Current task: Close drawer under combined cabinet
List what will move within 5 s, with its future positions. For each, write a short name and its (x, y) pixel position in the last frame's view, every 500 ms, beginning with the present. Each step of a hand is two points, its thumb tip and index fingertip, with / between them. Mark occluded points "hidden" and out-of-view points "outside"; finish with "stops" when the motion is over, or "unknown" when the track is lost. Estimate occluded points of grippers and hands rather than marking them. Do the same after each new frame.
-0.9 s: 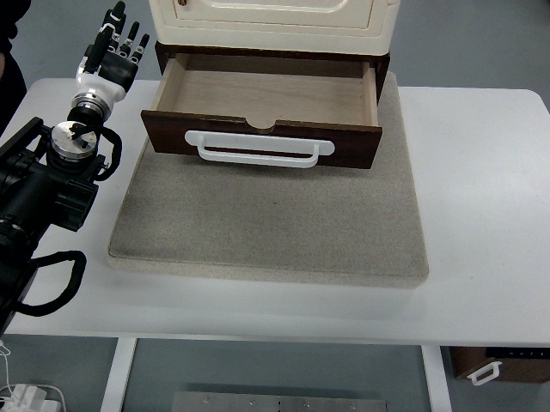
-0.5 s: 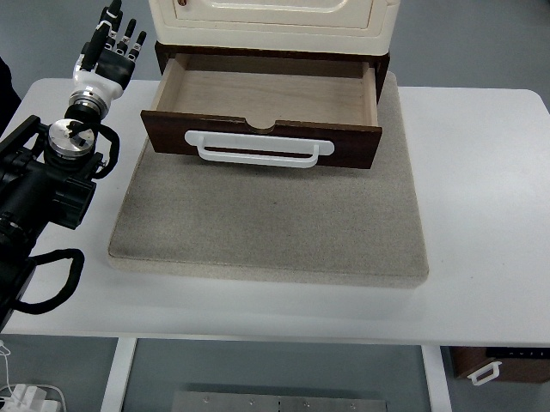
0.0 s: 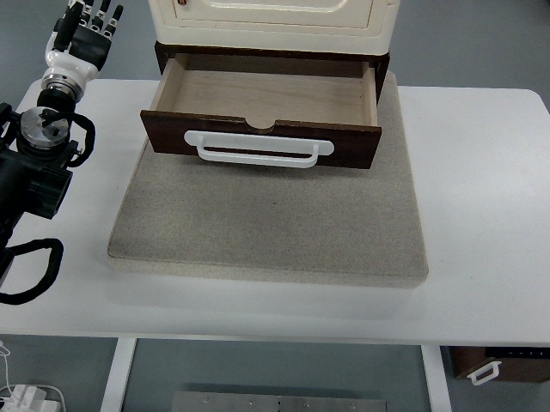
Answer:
dark wooden drawer with white handle: (264, 114) (264, 114) (264, 114) (264, 114) (264, 114) (264, 114) (264, 114) (265, 113) (268, 106) (270, 99) (270, 95)
black and white robot hand: (79, 3)/(90, 0) outside outside outside (370, 164)/(451, 36) (328, 270)/(413, 197) (280, 273)/(349, 220) (259, 258)/(317, 211) (255, 226)/(303, 176) (250, 201)/(292, 149) (246, 183)/(283, 130)

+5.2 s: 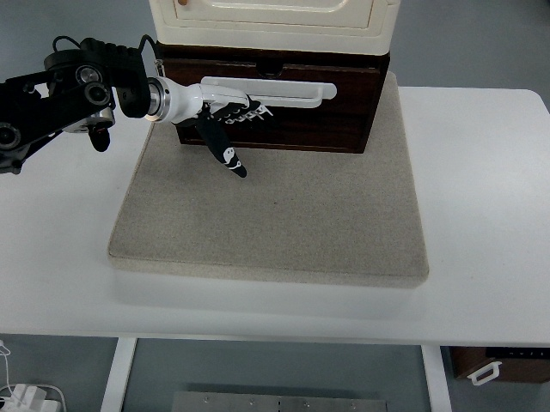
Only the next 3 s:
black and white robot hand: (244, 176)/(280, 123) (241, 167)/(273, 113) (269, 184)/(308, 126) (312, 155)/(366, 82) outside outside outside

